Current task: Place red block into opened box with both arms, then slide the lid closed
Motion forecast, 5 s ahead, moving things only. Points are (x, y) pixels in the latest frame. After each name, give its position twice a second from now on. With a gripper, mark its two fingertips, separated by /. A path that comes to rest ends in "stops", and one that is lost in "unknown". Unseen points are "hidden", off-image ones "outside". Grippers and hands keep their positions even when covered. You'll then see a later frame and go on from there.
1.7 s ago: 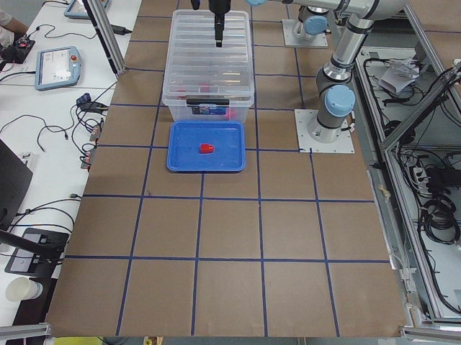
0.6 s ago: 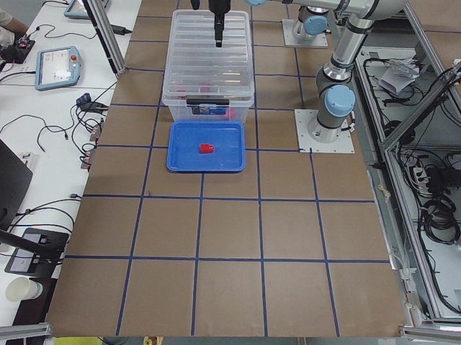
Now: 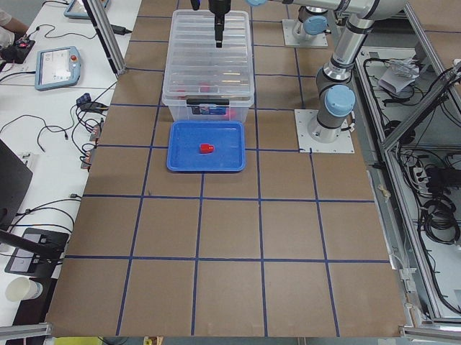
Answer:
clear plastic box lid: (210, 54) (210, 54) (210, 54) (210, 54) (210, 54) (210, 53) (210, 50) (210, 44) (210, 39) (210, 35) (210, 31)
robot's left gripper: (219, 48)/(220, 34) (218, 50)/(219, 36) (215, 57)/(217, 42) (212, 74)/(215, 58) (211, 103)/(214, 86) (210, 121)/(213, 104) (209, 133)/(212, 116) (207, 144)/(210, 126) (207, 153)/(207, 135) (206, 158)/(206, 141) (206, 158)/(205, 142)
robot's right gripper: outside (214, 1)/outside (210, 9)/outside (210, 15)/(211, 6) (210, 16)/(211, 7) (210, 17)/(211, 7) (208, 14)/(210, 4) (207, 10)/outside (206, 6)/outside (206, 3)/outside outside

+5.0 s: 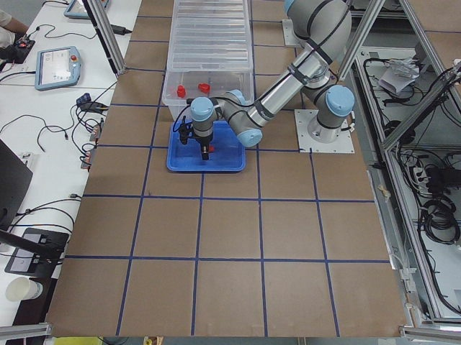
red block: (207, 149) (205, 135) (203, 121) (202, 106) (205, 86) (208, 76) (208, 85) (209, 94) hidden hidden hidden
robot's left gripper: (206, 158)/(205, 142) (205, 154)/(205, 146) (203, 144)/(203, 137) (199, 105)/(199, 98) (206, 76)/(206, 70) (204, 83)/(205, 77) (205, 94)/(206, 88) (208, 100)/(208, 95) (205, 102)/(206, 92) (203, 87)/(205, 73) (213, 66)/(214, 52)

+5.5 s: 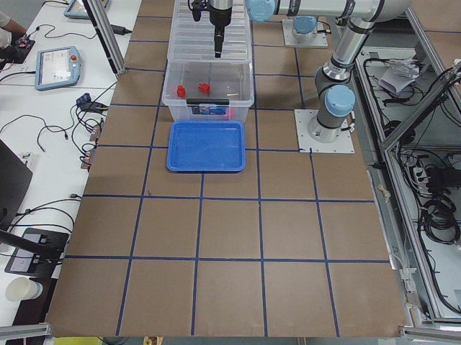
clear plastic box lid: (211, 24) (211, 24) (211, 24) (211, 29) (210, 34) (210, 43) (210, 47) (210, 51) stops
robot's right gripper: outside outside outside outside (212, 0)/outside (210, 7)/outside (210, 12)/(213, 2) (209, 14)/(213, 5) (209, 15)/(213, 6) (208, 2)/outside outside

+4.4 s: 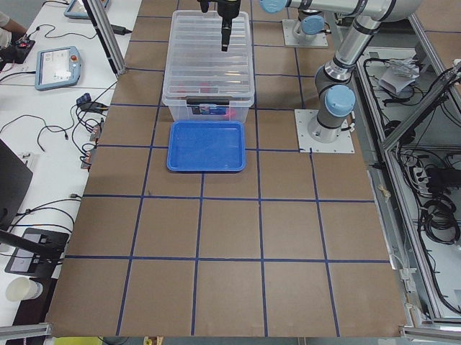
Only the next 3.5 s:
robot's right gripper: (208, 5)/outside outside outside stops

